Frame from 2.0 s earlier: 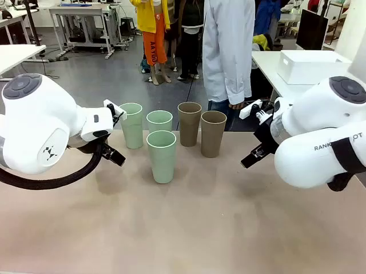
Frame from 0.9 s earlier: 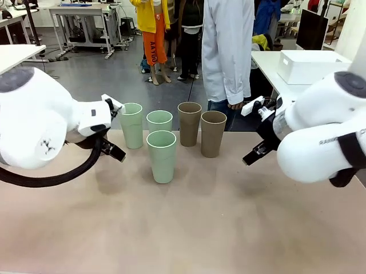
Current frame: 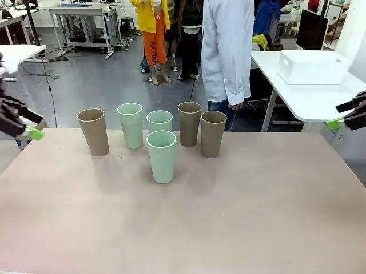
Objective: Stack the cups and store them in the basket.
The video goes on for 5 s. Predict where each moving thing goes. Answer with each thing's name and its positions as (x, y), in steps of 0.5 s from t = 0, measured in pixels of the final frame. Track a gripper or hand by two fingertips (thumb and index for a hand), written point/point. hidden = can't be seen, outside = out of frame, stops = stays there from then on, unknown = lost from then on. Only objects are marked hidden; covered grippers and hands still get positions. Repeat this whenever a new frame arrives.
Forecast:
hand on the left: (242, 107)/(239, 110) (243, 107)/(240, 110) (243, 107)/(240, 110) (232, 105)/(228, 107) (206, 101)/(202, 103) (180, 106)/(176, 109) (159, 118)/(155, 121) (144, 121)/(140, 124) (143, 121)/(139, 125) stops
hand on the right: outside outside outside outside outside (235, 99)/(236, 102) (221, 107)/(223, 110) (215, 109)/(216, 112) (213, 113)/(215, 117) (211, 116)/(213, 121) (210, 118)/(212, 123)
robot's left gripper: (44, 137)/(44, 121) (9, 140)/(19, 122) (14, 133)/(22, 118) (13, 138)/(22, 122) stops
robot's right gripper: (335, 111)/(325, 125) (346, 112)/(343, 125) (344, 113)/(344, 125) (347, 114)/(346, 127) stops

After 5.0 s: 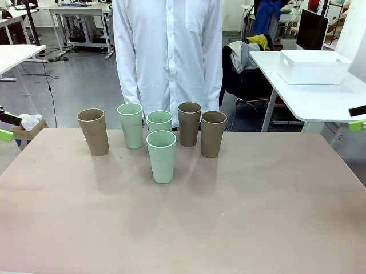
hand on the left: (142, 122)/(138, 126) (144, 122)/(140, 126) (146, 122)/(142, 126) (147, 122)/(144, 125) stops
robot's left gripper: (12, 138)/(21, 122) (12, 138)/(21, 122) (35, 120)/(42, 108) (49, 124)/(57, 111) (48, 123)/(56, 110) (61, 132)/(68, 119) (70, 136)/(76, 123) (71, 138)/(78, 125) (79, 140)/(85, 127) (83, 141)/(90, 128) (88, 142)/(95, 128)
robot's right gripper: (348, 115)/(348, 127) (348, 115)/(347, 127) (296, 99)/(299, 109) (263, 113)/(264, 122) (264, 111)/(265, 121) (240, 127)/(241, 137) (227, 126)/(228, 137) (221, 129)/(224, 140) (219, 131)/(222, 142) (214, 132)/(217, 143) (211, 131)/(214, 142)

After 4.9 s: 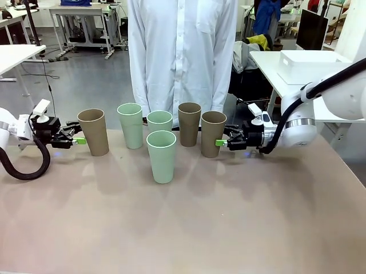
brown cup: (94, 132) (98, 132) (99, 132) (100, 132) (100, 132) (100, 132) (100, 132) (99, 128) (94, 113) (91, 122) (89, 130)
brown cup: (213, 134) (213, 134) (212, 135) (212, 135) (211, 135) (211, 136) (211, 136) (215, 132) (233, 118) (247, 129) (262, 139)
robot's left gripper: (86, 142)/(94, 129) (95, 141)/(102, 128) (97, 141)/(104, 128) (102, 142)/(109, 129) (105, 141)/(112, 129) (110, 138)/(113, 132) (106, 140)/(112, 129) (106, 139)/(111, 128) (101, 119)/(108, 108) (98, 133)/(106, 119) (95, 142)/(103, 127)
robot's right gripper: (212, 132)/(215, 142) (208, 132)/(210, 142) (206, 132)/(209, 142) (205, 132)/(208, 141) (204, 132)/(208, 141) (202, 134)/(204, 139) (204, 133)/(207, 141) (205, 131)/(208, 139) (226, 111)/(230, 122) (245, 128)/(250, 144) (251, 139)/(256, 157)

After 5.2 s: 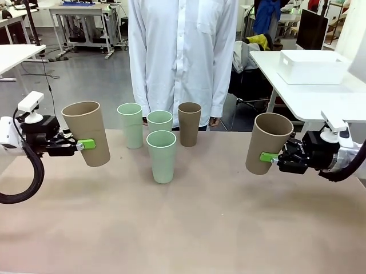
brown cup: (88, 134) (93, 142) (94, 145) stops
brown cup: (189, 124) (189, 124) (189, 124) (189, 124) (189, 124) (189, 124) (201, 110) (254, 59) (282, 87) (281, 103) (273, 130)
light green cup: (132, 126) (132, 126) (132, 126) (132, 126) (132, 126) (132, 126) (124, 109) (93, 51) (84, 96) (90, 122) (90, 129)
hand on the left: (148, 122)/(146, 126) (148, 122)/(146, 126) (149, 122)/(146, 126) (149, 122)/(147, 126) (143, 115)/(138, 120) (140, 108)/(129, 115) (135, 88)/(116, 94) (110, 35)/(70, 29) (104, 77)/(57, 74) (108, 103)/(63, 107) (119, 104)/(77, 110)
hand on the right: (210, 123)/(212, 126) (210, 123)/(212, 126) (211, 123)/(213, 126) (211, 123)/(213, 127) (211, 119)/(214, 123) (202, 113)/(206, 119) (202, 91)/(210, 99) (253, 28)/(280, 32) (261, 68)/(310, 68) (262, 85)/(311, 92) (236, 110)/(274, 123)
robot's left gripper: (95, 144)/(104, 129) (100, 153)/(108, 138) (101, 156)/(110, 141) stops

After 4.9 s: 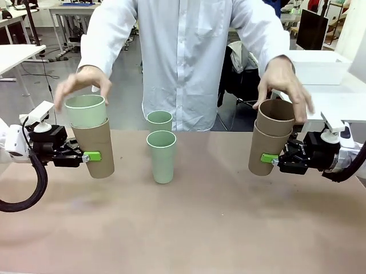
light green cup: (161, 134) (161, 134) (160, 131) (122, 100) (85, 70) (85, 102) (86, 111) stops
light green cup: (162, 157) (162, 157) (164, 150) (220, 117) (276, 85) (280, 107) (278, 114) stops
hand on the left: (106, 104)/(58, 111) (168, 103)/(153, 106) (168, 110)/(160, 119) (136, 82)/(110, 82) (104, 54)/(60, 45) (106, 84)/(61, 76) (104, 73)/(75, 81) (150, 121)/(149, 125) (149, 123)/(147, 127) (138, 122)/(136, 126) (145, 124)/(143, 128)
hand on the right: (255, 108)/(301, 122) (161, 117)/(169, 128) (153, 136)/(164, 147) (205, 100)/(229, 102) (257, 64)/(294, 58) (259, 87)/(297, 92) (269, 71)/(290, 67) (210, 123)/(212, 127) (218, 124)/(220, 127) (216, 117)/(217, 120) (215, 122)/(217, 125)

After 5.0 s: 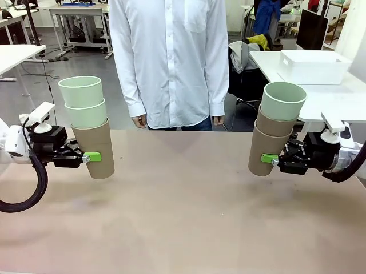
white plastic basket: (313, 67) (313, 67) (313, 67) (313, 67) (313, 67) (313, 67) (313, 67) (310, 67) (304, 68) (299, 68) (282, 54)
hand on the left: (145, 124)/(143, 128) (148, 122)/(146, 126) (149, 124)/(146, 128) (170, 124)/(167, 128) (209, 116)/(205, 119) (234, 102)/(231, 106) (269, 92)/(269, 98) (293, 81)/(294, 89) (309, 71)/(310, 79) (326, 60)/(326, 70) (289, 47)/(292, 55)
hand on the right: (215, 122)/(217, 125) (215, 121)/(217, 123) (215, 110)/(217, 113) (213, 97)/(214, 101) outside outside outside outside outside outside (273, 35)/(271, 41)

